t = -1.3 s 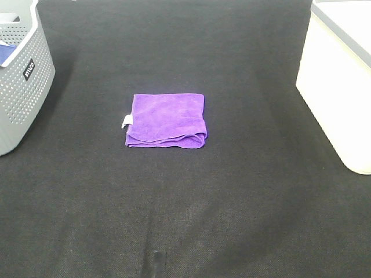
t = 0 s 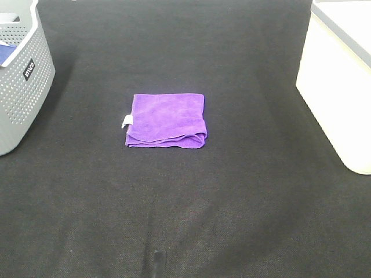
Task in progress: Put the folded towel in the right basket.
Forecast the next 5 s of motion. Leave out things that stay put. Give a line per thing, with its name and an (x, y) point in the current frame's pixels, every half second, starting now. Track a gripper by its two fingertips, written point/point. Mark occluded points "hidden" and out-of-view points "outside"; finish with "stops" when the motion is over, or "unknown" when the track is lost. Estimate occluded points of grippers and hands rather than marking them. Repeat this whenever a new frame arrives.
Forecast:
black robot gripper: outside outside outside outside outside outside (329, 24)/(334, 27) (275, 55)/(291, 63) (220, 86)/(249, 98) (180, 103)/(215, 116) (169, 111)/(190, 115)

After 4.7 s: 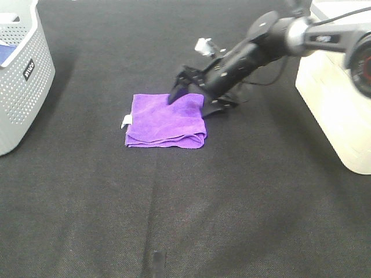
folded purple towel: (166, 120) (163, 121) (204, 56) (275, 42) (348, 36) hidden hidden hidden hidden hidden hidden
black robot gripper: (169, 104)/(203, 116) (169, 118)/(178, 115) (200, 35)/(206, 34) outside outside outside outside outside outside outside outside

